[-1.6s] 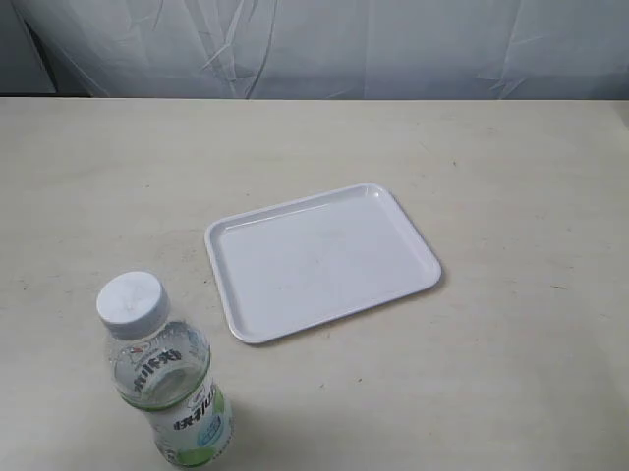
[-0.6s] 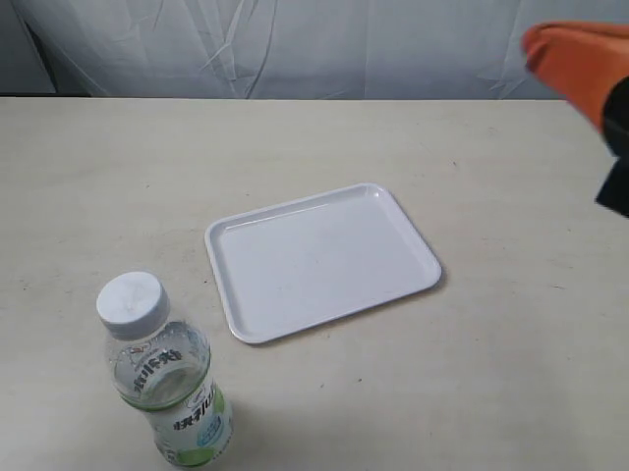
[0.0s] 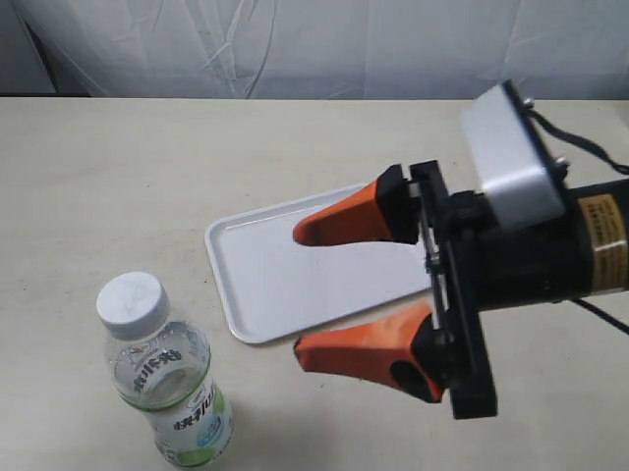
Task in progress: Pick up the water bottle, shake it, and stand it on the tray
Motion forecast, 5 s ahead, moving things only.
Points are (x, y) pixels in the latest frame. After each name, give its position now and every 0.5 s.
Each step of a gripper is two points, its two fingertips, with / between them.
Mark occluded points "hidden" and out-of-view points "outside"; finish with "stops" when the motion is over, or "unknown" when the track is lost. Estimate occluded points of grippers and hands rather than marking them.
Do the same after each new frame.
clear water bottle with white cap: (167, 374) (167, 374) (167, 374) (167, 374) (167, 374) (243, 305) (319, 236) (352, 195) (356, 144) (287, 168) (323, 153)
robot's right gripper: (302, 349)/(306, 231) (219, 344)/(244, 241) (157, 391)/(182, 278) (109, 412)/(137, 301) (110, 415)/(139, 325) (106, 330)/(146, 249) (260, 120)/(325, 78) (283, 62)/(360, 17) outside (266, 189)/(331, 149) (293, 136)/(359, 101)

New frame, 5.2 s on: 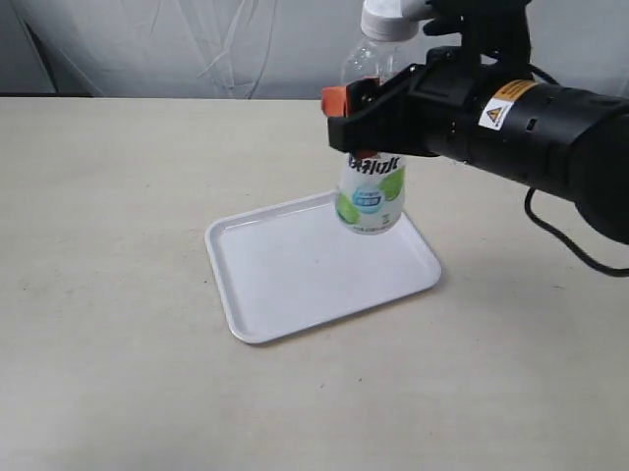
clear water bottle with white cap: (377, 119) (331, 146) (299, 146) (277, 151) (286, 183) (293, 193) (292, 200) (292, 198) stops
robot's right gripper: (321, 104)/(390, 84) (195, 184)/(265, 135) (272, 154)/(340, 123) (227, 149)/(293, 118) (241, 173)/(304, 146) (252, 180)/(314, 158) (258, 185)/(319, 166) (242, 197)/(313, 167) (245, 160)/(322, 130) (304, 46)/(343, 31) outside

